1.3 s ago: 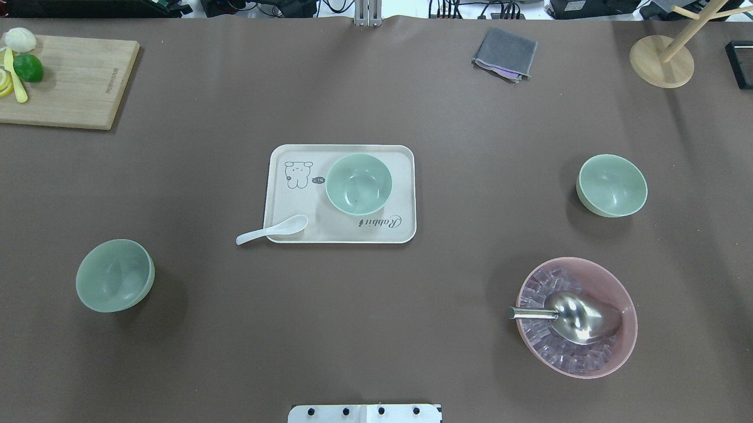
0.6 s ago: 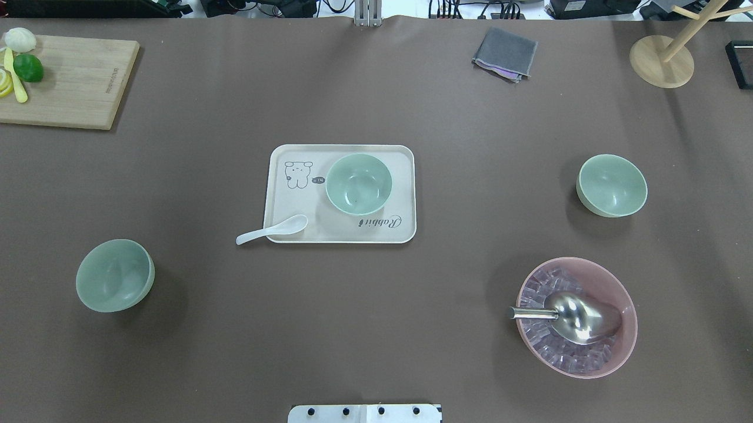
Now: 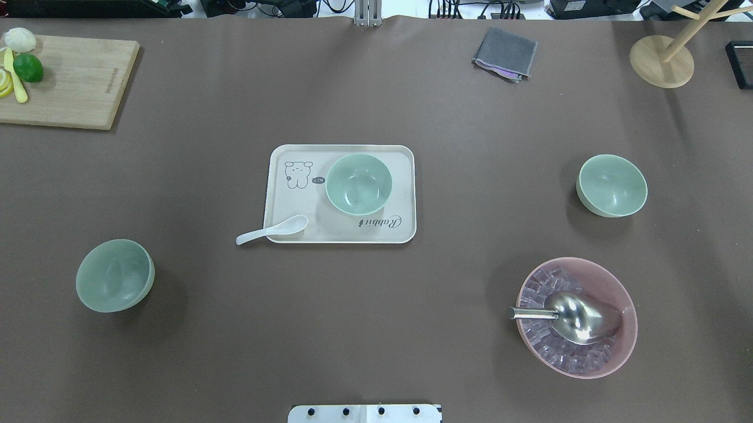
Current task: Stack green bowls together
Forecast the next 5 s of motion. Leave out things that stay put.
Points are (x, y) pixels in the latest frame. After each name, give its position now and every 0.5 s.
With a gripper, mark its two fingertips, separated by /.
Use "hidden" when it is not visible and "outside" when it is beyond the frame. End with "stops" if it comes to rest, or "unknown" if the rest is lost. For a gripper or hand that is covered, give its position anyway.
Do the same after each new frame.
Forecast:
green bowl: (115, 275) (115, 275) (115, 275) (115, 275) (115, 275) (115, 276) (114, 279) (122, 277) (175, 244) (239, 212) (297, 194)
robot's left gripper: outside outside outside outside/(14, 227) (36, 253)/(71, 260) (64, 266)/(92, 274) (84, 274)/(95, 278) (96, 272)/(97, 273) (142, 241)/(144, 242) (227, 194)/(229, 194) (295, 175)/(297, 175)
robot's right gripper: outside outside (724, 173)/outside (698, 185)/(748, 181) (696, 188)/(745, 185) (696, 189)/(746, 186) (696, 189)/(746, 186) (697, 189)/(746, 186) (699, 192)/(748, 188) (704, 197)/outside (704, 198)/outside

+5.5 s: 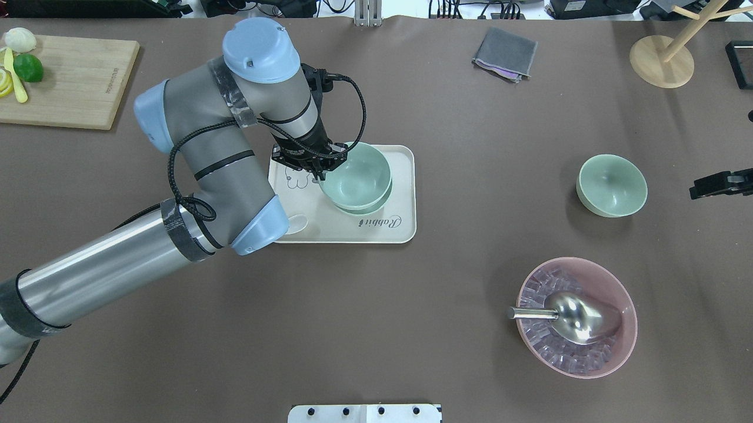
robot's left gripper: (321, 176)/(323, 176) (327, 177)/(329, 177) (330, 176)/(331, 176) (328, 176)/(330, 176) (330, 176)/(332, 176) (332, 180)/(333, 180) (333, 181)/(336, 181) (325, 177)/(351, 177) (296, 153)/(338, 154) (182, 98)/(224, 110) (9, 71)/(48, 93)
robot's right gripper: (702, 196)/(752, 193) (701, 196)/(751, 192) (701, 195)/(750, 191) (700, 194)/(749, 190) (700, 194)/(749, 190) (699, 193)/(749, 190) (699, 193)/(749, 190) (699, 193)/(748, 190) (696, 192)/(745, 188) (687, 185)/(736, 181) (668, 183)/(715, 181)

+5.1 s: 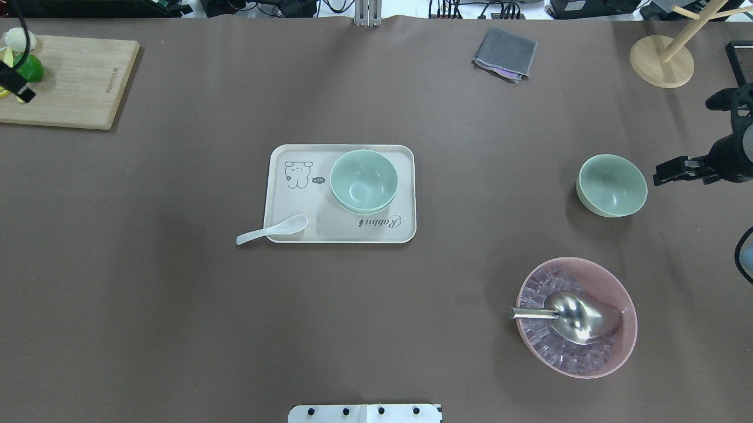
green bowl: (612, 186) (612, 186) (612, 186) (605, 186) (572, 168) (506, 166) (441, 164) (375, 162) (360, 163) (361, 171) (362, 176)
robot's left gripper: outside/(31, 101) outside outside outside outside outside outside outside stops
robot's right gripper: (663, 184)/(711, 182) (645, 191)/(686, 194) (643, 195)/(666, 197) (646, 195)/(649, 195) (606, 169)/(609, 170) (520, 149)/(523, 150) (447, 168)/(449, 169) (411, 174)/(413, 175) (396, 176)/(398, 177) (396, 185)/(398, 186) (397, 188)/(399, 189)

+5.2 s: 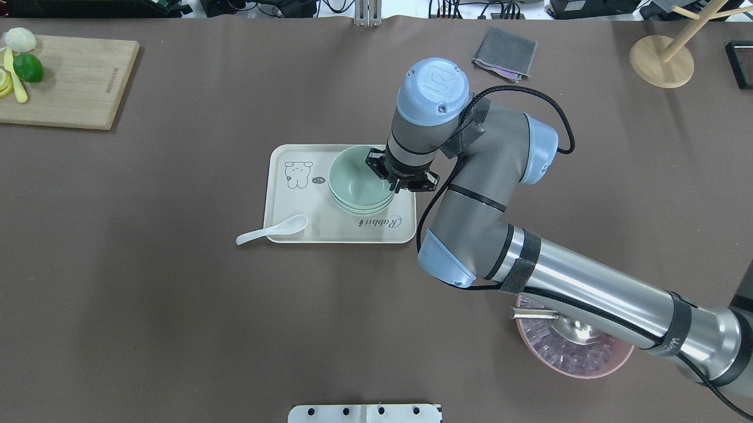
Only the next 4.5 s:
robot's right gripper: (398, 188)/(400, 189) (386, 180)/(410, 189) (389, 161)/(433, 176) (469, 134)/(516, 141) (573, 115)/(622, 111) (751, 151)/outside outside outside outside outside

